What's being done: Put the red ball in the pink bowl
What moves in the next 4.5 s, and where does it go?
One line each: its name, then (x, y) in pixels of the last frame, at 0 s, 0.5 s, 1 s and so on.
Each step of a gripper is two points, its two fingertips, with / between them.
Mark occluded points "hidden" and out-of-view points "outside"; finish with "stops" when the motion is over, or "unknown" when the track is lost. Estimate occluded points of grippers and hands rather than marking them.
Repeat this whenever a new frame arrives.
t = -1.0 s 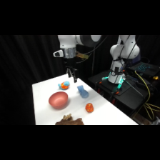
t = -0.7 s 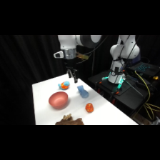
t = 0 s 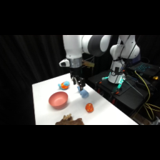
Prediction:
red spotted ball: (89, 108) (89, 108) (89, 108) (88, 108) (86, 109) (79, 102) (67, 96) (59, 98) (59, 101) (58, 103)
gripper: (75, 85)/(82, 90) (84, 96)/(92, 103) (89, 101)/(97, 108) (90, 107)/(96, 112) (88, 109)/(88, 110) (81, 103)/(81, 104) (67, 96)/(67, 96) (61, 99)/(61, 99) (59, 99)/(59, 100) (57, 96)/(58, 102)

